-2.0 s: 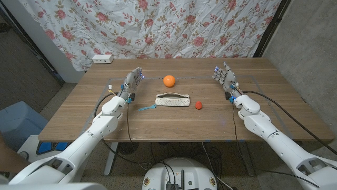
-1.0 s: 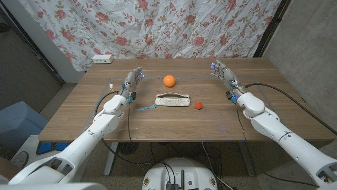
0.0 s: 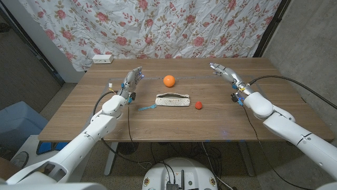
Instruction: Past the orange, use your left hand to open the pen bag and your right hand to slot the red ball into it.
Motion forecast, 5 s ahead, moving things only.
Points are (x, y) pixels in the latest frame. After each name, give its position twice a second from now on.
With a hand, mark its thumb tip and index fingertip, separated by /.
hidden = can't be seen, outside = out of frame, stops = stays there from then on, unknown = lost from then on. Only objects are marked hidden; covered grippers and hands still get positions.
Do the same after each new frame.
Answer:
right robot hand: (211, 66)/(210, 64) (206, 73)/(207, 67) (203, 82)/(204, 71) (202, 88)/(201, 74) (202, 92)/(200, 77) (203, 96)/(199, 80) (202, 100)/(197, 86) (202, 103)/(197, 89) (202, 106)/(197, 93) (202, 108)/(197, 96) (202, 110)/(197, 98)

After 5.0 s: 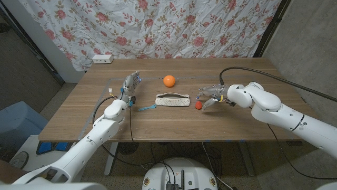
red ball: (199, 105) (199, 105) (199, 105) (199, 105) (199, 105) (199, 104) (199, 102) (199, 100) (199, 98) stops
left robot hand: (137, 72)/(139, 72) (136, 72)/(138, 72) (137, 72)/(139, 73) (137, 73)/(139, 73) (138, 73)/(140, 73) (139, 71)/(141, 72) (140, 70)/(142, 71) (143, 69)/(144, 69) (147, 72)/(148, 70) (150, 74)/(152, 72) (154, 77)/(155, 73)
right robot hand: (202, 110)/(197, 98) (201, 110)/(195, 100) (200, 110)/(196, 100) (200, 109)/(196, 100) (200, 109)/(197, 100) (200, 108)/(198, 99) (200, 106)/(198, 98) (200, 105)/(199, 96) (200, 102)/(199, 94) stops

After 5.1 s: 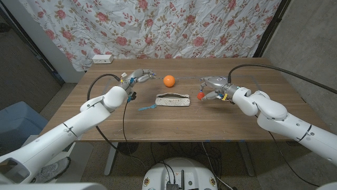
left robot hand: (155, 77)/(156, 74) (157, 79)/(156, 74) (160, 82)/(158, 76) (162, 84)/(161, 77) (164, 85)/(163, 79) (165, 87)/(164, 82) (166, 89)/(165, 84) (167, 92)/(167, 87) (168, 95)/(169, 90) (168, 96)/(171, 91) (168, 97)/(171, 92)

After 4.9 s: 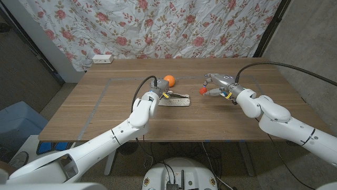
red ball: (203, 91) (204, 91) (204, 91) (204, 91) (204, 91) (203, 90) (201, 87) (197, 84) (191, 84) (186, 84) (181, 86)
left robot hand: (168, 97)/(172, 92) (167, 98)/(170, 92) (166, 99)/(168, 92) (164, 99)/(167, 92) (164, 100)/(166, 92) (164, 101)/(166, 91) (164, 102)/(166, 91) stops
right robot hand: (203, 94)/(204, 87) (204, 94)/(205, 87) (204, 94)/(205, 87) (204, 96)/(205, 87) (204, 96)/(205, 87) (203, 94)/(205, 86) (201, 91)/(203, 83) (197, 89)/(198, 80) (191, 88)/(193, 79) (186, 88)/(187, 80) (181, 89)/(182, 82)

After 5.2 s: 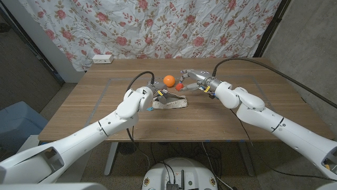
red ball: (179, 87) (177, 89) (176, 92) (174, 93) (173, 95) (173, 97) stops
right robot hand: (179, 90)/(180, 82) (178, 93)/(178, 85) (177, 95)/(177, 87) (175, 97)/(175, 89) (174, 98)/(174, 90) (175, 99)/(173, 91) (175, 99)/(173, 91) (175, 100)/(173, 90) (177, 99)/(175, 88) (179, 97)/(178, 86) (181, 96)/(181, 85)

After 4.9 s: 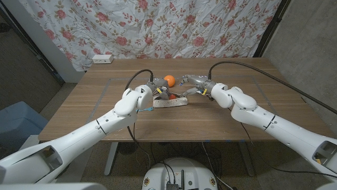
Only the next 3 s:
left robot hand: (167, 100)/(166, 89) (167, 96)/(166, 87) (164, 92)/(164, 84) (161, 87)/(162, 81) (159, 83)/(160, 78) (160, 80)/(158, 75) (160, 78)/(157, 72)
right robot hand: (181, 96)/(180, 85) (182, 95)/(183, 83) (183, 90)/(184, 80) (184, 86)/(185, 77) (185, 81)/(187, 74) (189, 75)/(192, 70) (194, 70)/(196, 67)

